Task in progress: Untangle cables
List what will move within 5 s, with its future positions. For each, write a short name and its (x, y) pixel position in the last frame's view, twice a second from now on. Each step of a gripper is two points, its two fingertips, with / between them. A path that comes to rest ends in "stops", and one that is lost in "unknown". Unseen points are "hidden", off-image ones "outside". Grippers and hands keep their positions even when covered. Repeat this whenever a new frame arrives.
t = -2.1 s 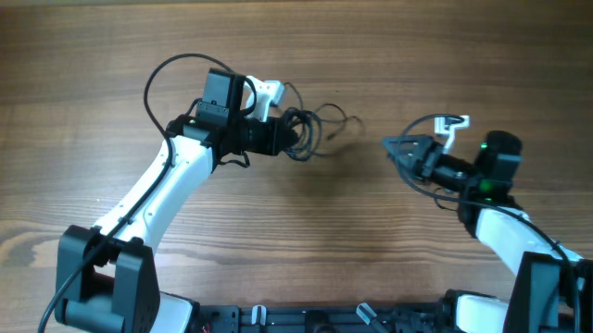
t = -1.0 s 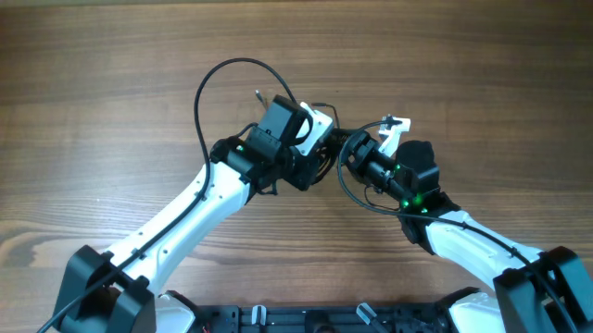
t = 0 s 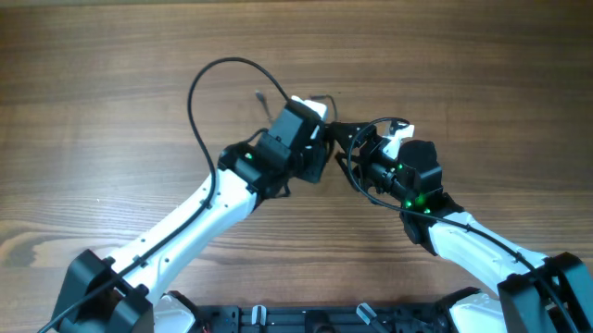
black USB cable 1: (311, 146) (321, 152) (339, 166) (340, 166) (344, 160) (346, 146) (347, 137) (347, 137) (337, 134) (319, 128) (321, 128)
black USB cable 2: (311, 137) (322, 144) (340, 154) (341, 154) (354, 149) (355, 136) (354, 128) (354, 128) (350, 126) (342, 124) (343, 124)
black USB cable 3: (300, 139) (329, 142) (344, 148) (347, 146) (362, 142) (371, 140) (383, 139) (398, 140) stops
robot's left gripper: (314, 150)/(316, 151) (318, 159)/(320, 160) (282, 131)/(319, 139) (311, 161)/(341, 159) (333, 169)/(333, 169) (276, 140)/(281, 138) (278, 134)/(307, 121) (306, 126)/(337, 122) (327, 130)/(327, 130) (317, 109)/(331, 109) (281, 99)/(310, 98)
robot's right gripper: (331, 125)/(337, 153) (337, 135)/(337, 135) (344, 132)/(344, 132) (346, 133)/(346, 133) (364, 131)/(364, 131) (440, 117)/(440, 117) (423, 133)/(425, 145) (408, 168)/(418, 199) (394, 191)/(409, 217) (407, 148)/(426, 153) (382, 154)/(405, 161)

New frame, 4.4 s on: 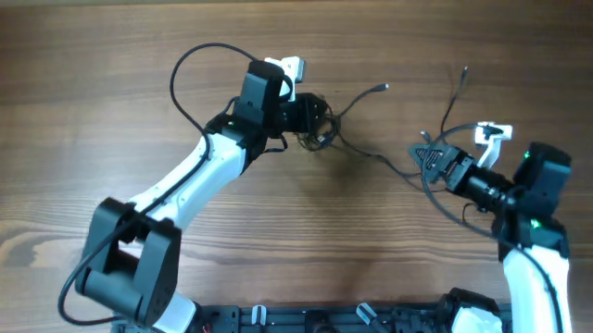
black USB cable 1: (319, 128) (321, 128) (322, 128) (324, 128) (327, 131) (337, 131) (321, 104) (279, 118) (246, 131) (236, 127) (212, 101)
black USB cable 2: (342, 124) (343, 124) (343, 124) (344, 124) (345, 130) (347, 141) (357, 141) (363, 142) (368, 143) (380, 144) (404, 148)
black USB cable 3: (397, 139) (397, 139) (398, 139) (398, 139) (398, 142) (398, 148) (410, 143) (403, 135) (399, 128) (414, 129) (436, 134)
robot's left gripper: (315, 105)/(327, 106) (283, 110)/(313, 109) (294, 96)/(316, 98) (321, 104)/(324, 104) (328, 99)/(328, 99) (347, 98)/(347, 98) (298, 65)/(298, 65) (182, 55)/(182, 55) (220, 70)/(220, 70) (205, 69)/(205, 69) (147, 56)/(147, 56)
robot's right gripper: (410, 147)/(429, 155) (388, 152)/(410, 158) (373, 157)/(394, 168) (376, 154)/(400, 167) (382, 148)/(407, 166) (350, 135)/(372, 158) (361, 137)/(387, 162) (456, 146)/(474, 179) (350, 158)/(372, 164) (369, 165)/(369, 165) (420, 159)/(432, 165)

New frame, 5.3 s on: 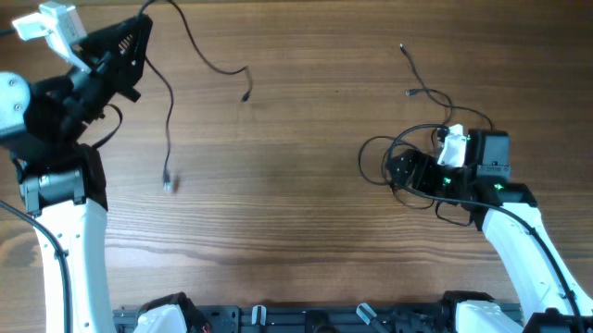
black USB cable 1: (190, 79) (187, 81) (204, 100) (196, 110) (198, 123) (217, 120) (235, 102) (237, 91) (232, 109) (215, 133) (226, 138)
robot's left gripper: (148, 19)/(148, 19) (161, 35)/(161, 35) (180, 59)/(180, 59) (144, 33)/(144, 33) (127, 132)/(127, 132) (200, 125)/(200, 125) (224, 54)/(224, 54) (217, 45)/(217, 45) (199, 47)/(199, 47) (145, 83)/(145, 83) (193, 133)/(193, 131)
robot's right gripper: (387, 163)/(419, 176) (382, 156)/(411, 169) (389, 120)/(414, 132) (387, 134)/(411, 151) (387, 136)/(412, 154) (388, 138)/(413, 157) (390, 139)/(415, 159) stops

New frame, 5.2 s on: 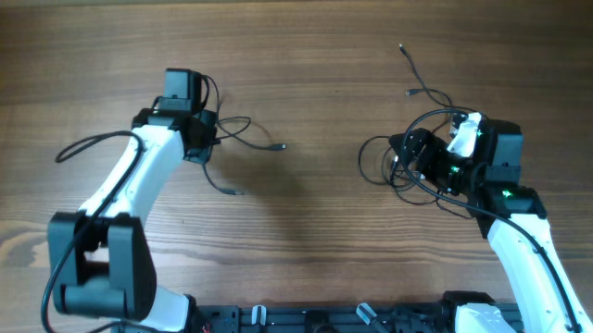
black USB cable 1: (231, 141) (235, 145) (236, 147) (237, 149) (235, 151) (230, 153) (225, 155) (175, 126) (94, 77) (61, 65) (60, 78)
robot's left gripper: (207, 137)/(207, 137) (227, 146)/(231, 118) (224, 136)/(230, 105) (209, 143)/(242, 119) (205, 147)/(243, 134) (187, 154)/(224, 146) (193, 163)/(219, 154) (193, 151)/(193, 151) (94, 89)/(94, 89) (34, 79)/(34, 79) (54, 136)/(54, 96)

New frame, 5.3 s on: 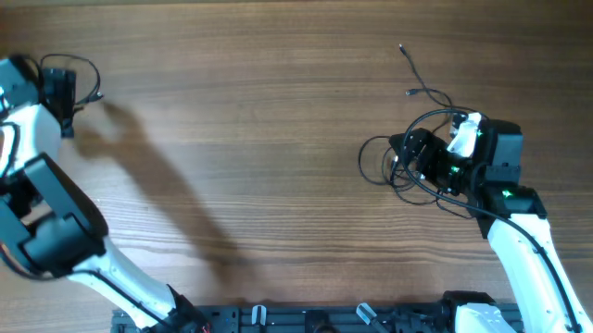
black USB cable 2: (406, 150) (406, 150) (406, 150) (406, 150) (406, 150) (406, 150) (408, 150) (387, 125) (360, 133) (304, 128) (254, 121)
black USB cable 3: (439, 137) (439, 137) (439, 137) (439, 137) (439, 137) (439, 137) (439, 137) (417, 122) (388, 136) (365, 141) (346, 144)
robot's left gripper: (67, 115)/(70, 73) (186, 60)/(213, 26) (269, 99)/(308, 77) (339, 125)/(383, 111) (381, 181)/(412, 145) (395, 183)/(410, 164) (405, 169)/(405, 169) (377, 109)/(377, 109) (386, 85)/(386, 85) (318, 34)/(318, 34) (213, 34)/(213, 34)
robot's right gripper: (392, 139)/(418, 159) (392, 139)/(418, 159) (400, 129)/(419, 158) (459, 137)/(473, 175) (472, 149)/(487, 189) (471, 155)/(486, 195) (470, 155)/(486, 196) (445, 155)/(468, 188) (377, 138)/(401, 147) (368, 134)/(395, 156) (392, 138)/(419, 164)

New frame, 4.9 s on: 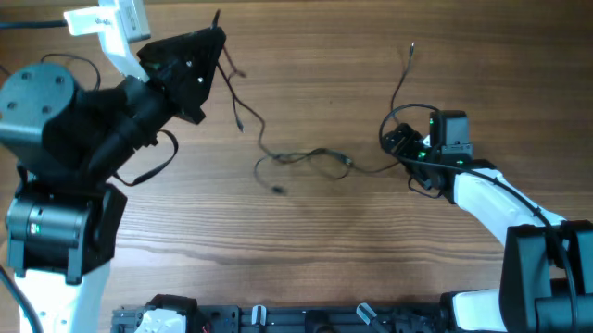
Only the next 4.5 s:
black USB cable 2: (255, 120) (252, 126) (252, 114) (252, 105) (252, 99) (231, 94) (172, 111) (94, 141) (48, 172) (46, 205)
black USB cable 3: (348, 143) (338, 148) (338, 148) (338, 148) (342, 144) (379, 133) (401, 131) (398, 136) (394, 143) (389, 154)
robot's left gripper: (220, 33)/(220, 33) (222, 45)/(222, 45) (225, 41)/(225, 41) (232, 23)/(232, 23) (231, 23)/(231, 23) (141, 22)/(141, 22) (17, 57)/(17, 57) outside outside outside
robot's right gripper: (386, 138)/(413, 164) (400, 140)/(429, 166) (357, 118)/(382, 132) (286, 160)/(319, 152) (282, 153)/(282, 153) (405, 117)/(406, 117) (447, 128)/(448, 128) (404, 133)/(442, 147) (408, 112)/(448, 123) (369, 127)/(404, 130)

